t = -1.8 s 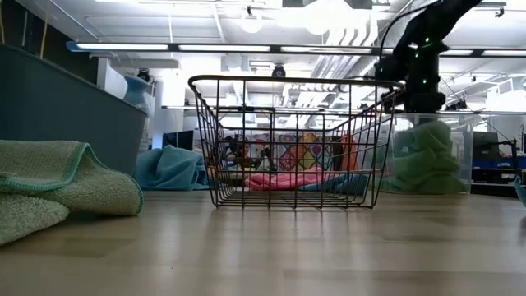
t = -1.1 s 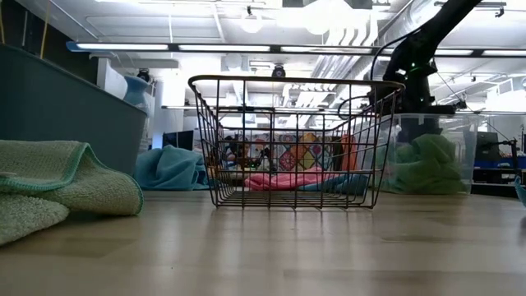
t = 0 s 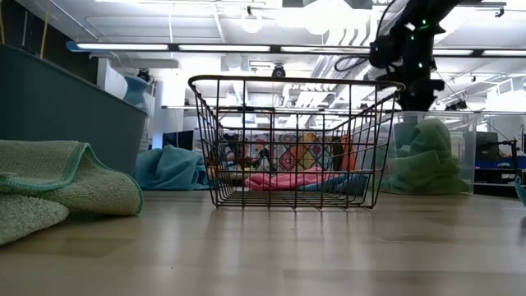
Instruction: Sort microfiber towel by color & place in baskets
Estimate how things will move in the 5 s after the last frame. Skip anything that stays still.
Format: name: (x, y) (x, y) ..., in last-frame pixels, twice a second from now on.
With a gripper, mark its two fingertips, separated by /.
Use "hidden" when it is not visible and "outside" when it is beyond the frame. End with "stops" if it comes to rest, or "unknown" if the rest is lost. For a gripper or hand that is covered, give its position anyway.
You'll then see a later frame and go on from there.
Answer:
robot's right gripper: (413, 128)/(407, 127) (393, 92)/(391, 94) (362, 61)/(362, 62) outside outside outside outside outside outside outside outside

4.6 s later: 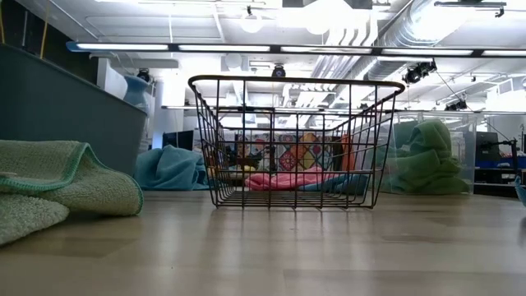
pale green towel with teal trim: (51, 186) (51, 186) (51, 186) (49, 171) (38, 97) (111, 39) (208, 15) (213, 35) (209, 45) (210, 44) (210, 37)

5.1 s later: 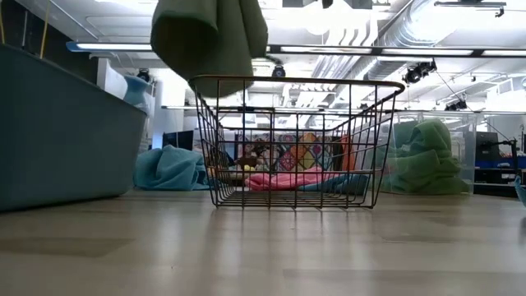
pale green towel with teal trim: (210, 36) (205, 33) (187, 20) (197, 26) (242, 22) (349, 23) (404, 24) (431, 32) (416, 44) (404, 92) (417, 114)
robot's right gripper: outside outside outside outside outside outside outside outside (393, 22)/(393, 22) (379, 69)/(379, 69) (393, 113)/(393, 113)

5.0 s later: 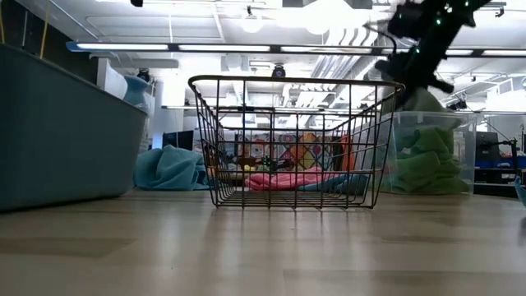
green microfiber towel: (420, 148) (421, 149) (420, 151) (420, 152) (423, 153) (432, 151) (437, 150) stops
pale green towel with teal trim: (417, 114) (419, 122) (410, 135) (409, 138) (410, 141) (416, 138) (422, 134) (422, 132) (421, 134) (416, 139) (416, 138)
clear plastic bin: (422, 153) (422, 153) (422, 153) (422, 153) (425, 153) (430, 153) (433, 152) stops
robot's right gripper: (393, 113)/(393, 113) (394, 126)/(394, 126) (383, 147)/(383, 147) (385, 159)/(385, 159) (384, 164)/(388, 165) (384, 145)/(400, 150) (396, 128)/(412, 133) (408, 107)/(423, 113) (405, 132)/(405, 132) (402, 158)/(402, 158) (395, 137)/(395, 137)

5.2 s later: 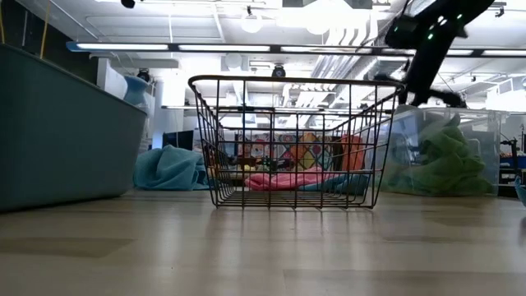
robot's right gripper: (398, 120)/(398, 120) (368, 29)/(368, 29) outside/(319, 2) outside outside outside outside outside/(325, 4) stops

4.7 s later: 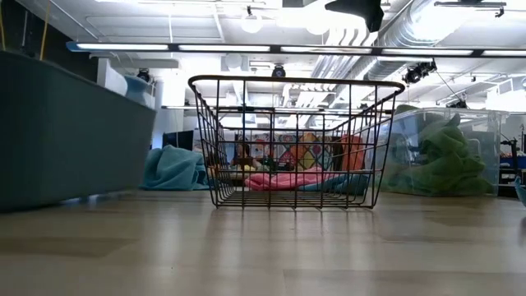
blue microfiber towel: hidden hidden hidden hidden (248, 6) (247, 7) (246, 9) (248, 14) (281, 18) (289, 39) (279, 90)
robot's left gripper: outside outside outside outside outside outside outside outside outside outside (303, 28)/(303, 28)
robot's right gripper: outside/(325, 7) outside/(325, 7) outside/(325, 7) outside/(324, 4) outside outside outside outside outside outside outside

